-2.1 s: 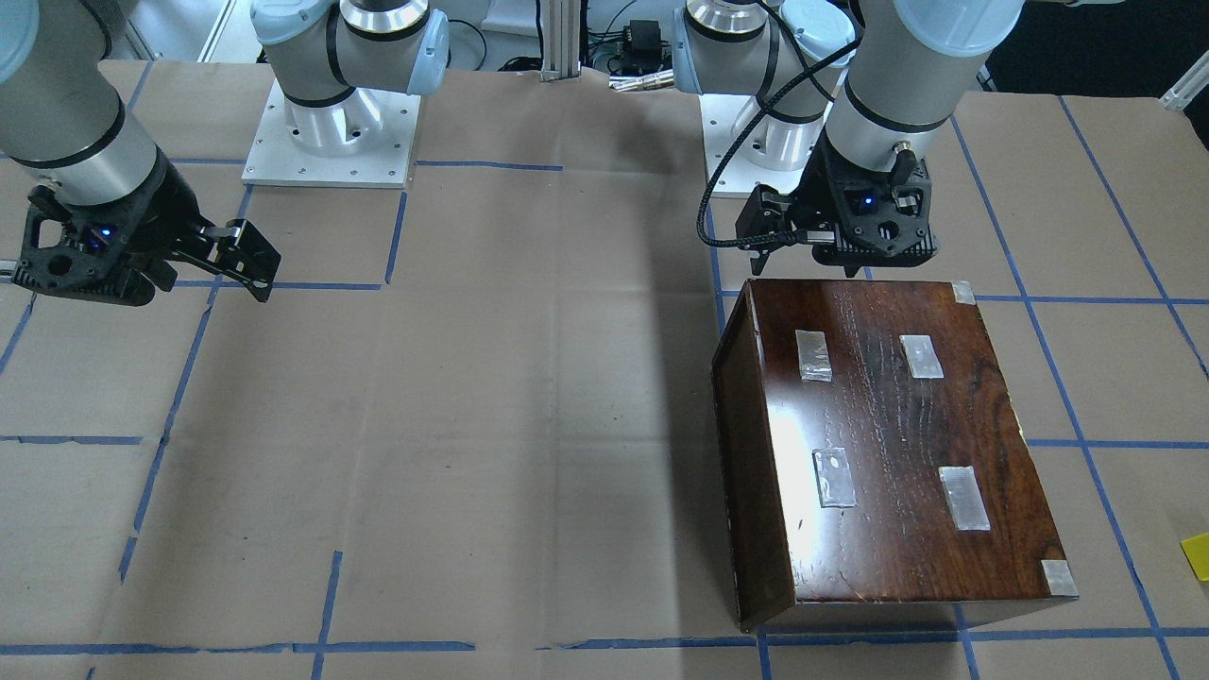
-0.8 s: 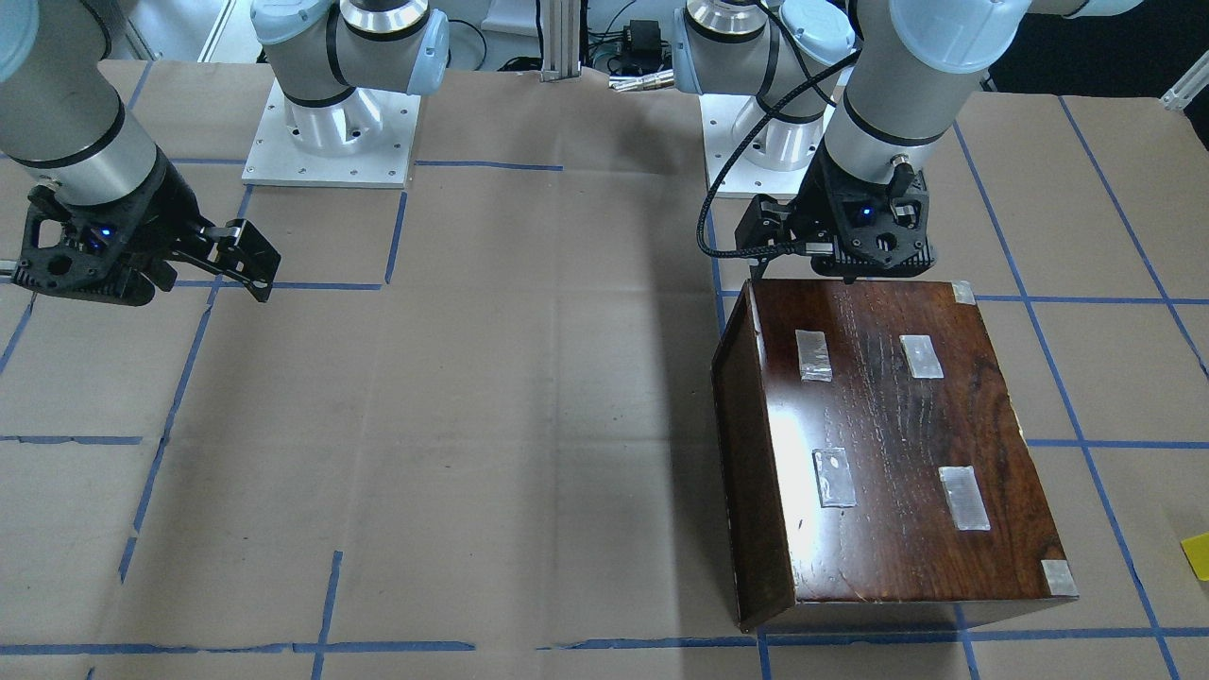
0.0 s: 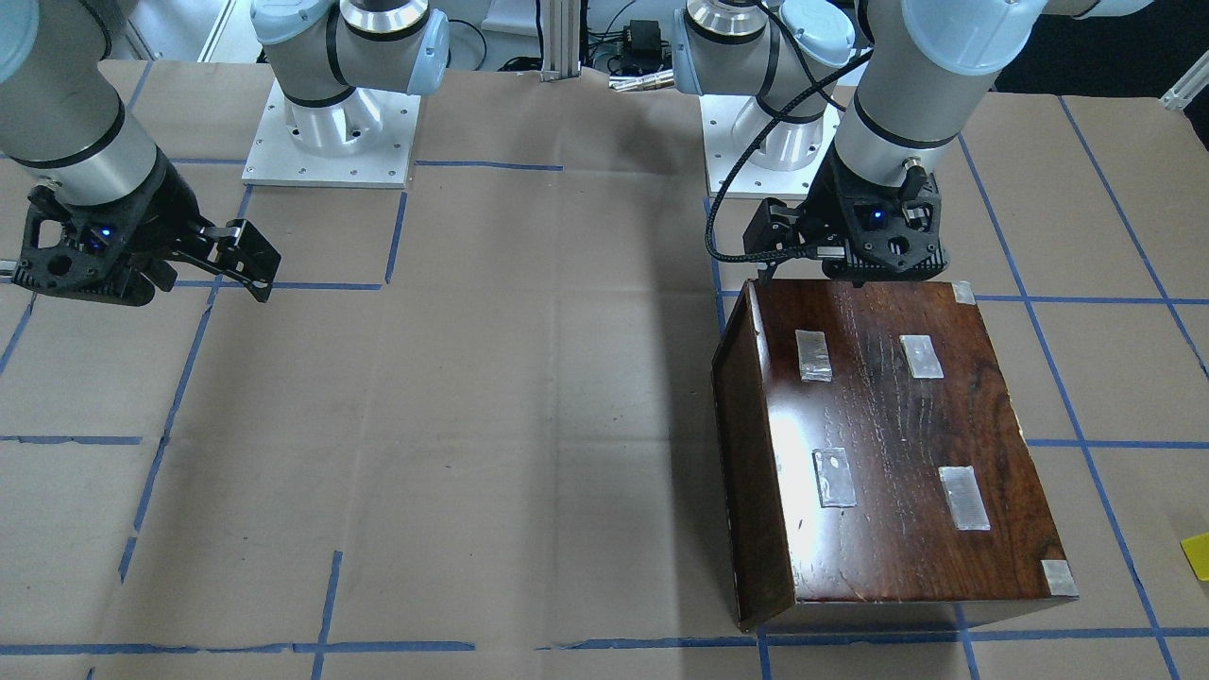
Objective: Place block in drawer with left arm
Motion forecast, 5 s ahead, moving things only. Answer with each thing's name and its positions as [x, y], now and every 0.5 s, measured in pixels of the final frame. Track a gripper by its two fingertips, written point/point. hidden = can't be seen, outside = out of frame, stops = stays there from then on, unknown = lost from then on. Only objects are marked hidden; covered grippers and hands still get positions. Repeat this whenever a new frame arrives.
robot's left gripper: [849, 282]/[765, 280] [896, 281]/[810, 282] [1062, 308]/[976, 307] [1133, 371]/[1059, 371] [1097, 416]/[1035, 405] [1080, 428]/[1024, 417] [1064, 436]/[1011, 425] [1052, 444]/[1001, 434] [1056, 455]/[1004, 444] [1069, 451]/[1014, 441] [1105, 433]/[1046, 427]

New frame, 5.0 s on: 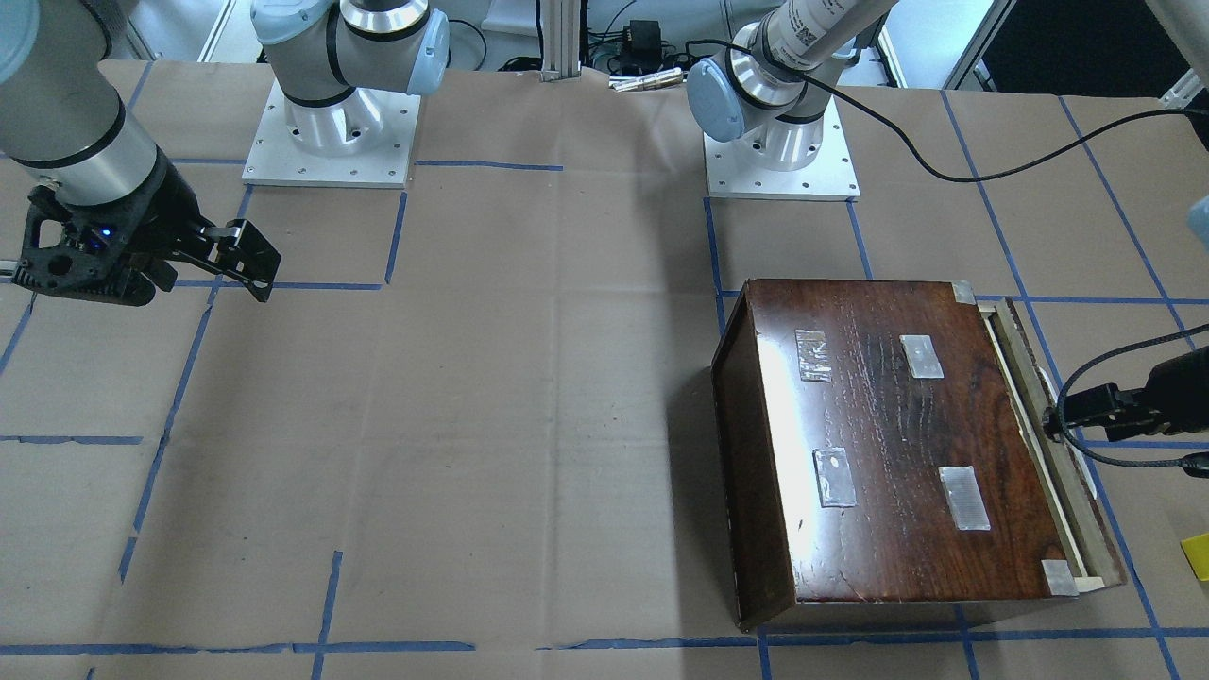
light wooden drawer: [967, 448] [996, 448] [1023, 448] [1037, 449] stops
robot's left gripper: [1103, 434]/[1044, 428] [1129, 421]/[1073, 417] [1159, 417]/[1103, 415] [1183, 412]/[1125, 410] outside/[1185, 436] outside outside outside/[1187, 555] outside/[1191, 561] outside outside

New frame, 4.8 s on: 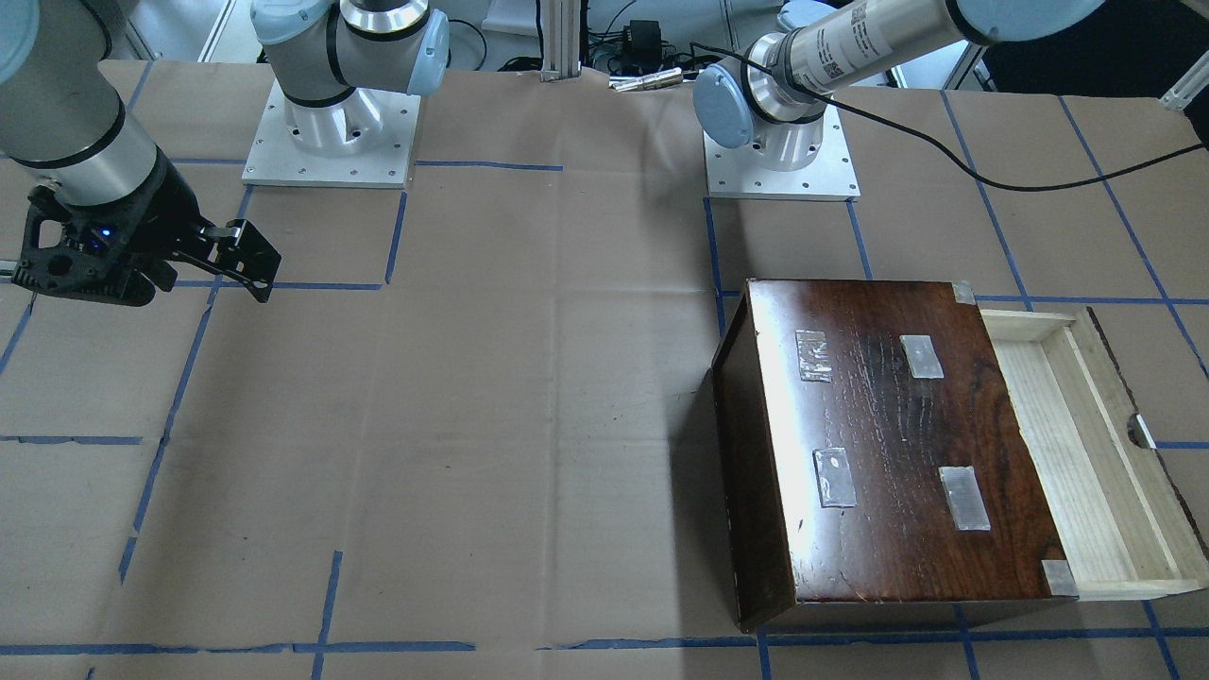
yellow block: hidden hidden [1098, 402] [1074, 419] [1054, 434] stops
robot's left gripper: outside outside/[1203, 387] [1101, 407]/[1057, 405] [1062, 432]/[1020, 429] [1055, 440]/[1015, 437] [1070, 443]/[1013, 439] [1095, 433]/[1034, 430] [1097, 390]/[1012, 388] [954, 346]/[867, 347] [850, 324]/[764, 326] [832, 312]/[749, 312]

